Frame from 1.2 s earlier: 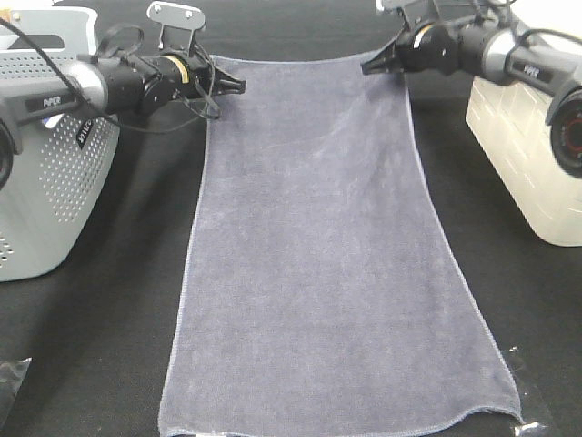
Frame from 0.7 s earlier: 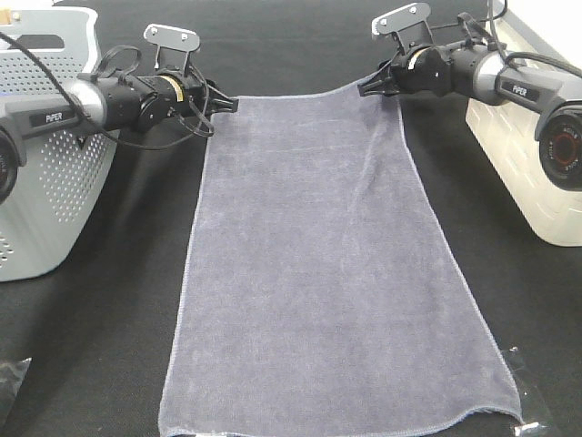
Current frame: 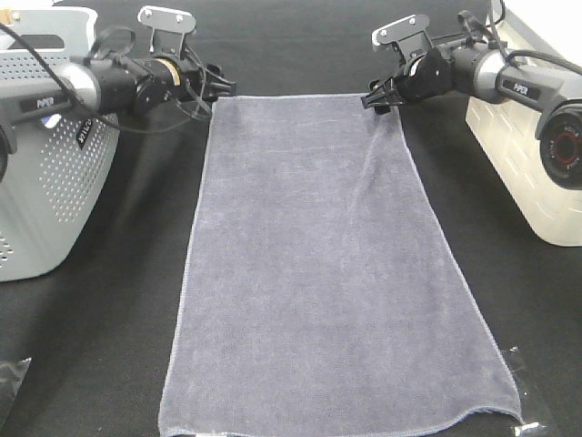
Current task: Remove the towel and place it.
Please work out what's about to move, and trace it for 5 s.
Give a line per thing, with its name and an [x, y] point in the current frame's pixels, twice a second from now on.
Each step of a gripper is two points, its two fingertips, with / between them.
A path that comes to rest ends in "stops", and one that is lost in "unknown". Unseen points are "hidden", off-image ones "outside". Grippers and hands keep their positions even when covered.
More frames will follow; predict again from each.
left gripper: [234, 92]/[221, 72] [235, 33]/[221, 21] outside outside outside outside outside outside outside outside outside
right gripper: [365, 104]/[371, 86] [380, 40]/[382, 27] outside outside outside outside outside outside outside outside outside

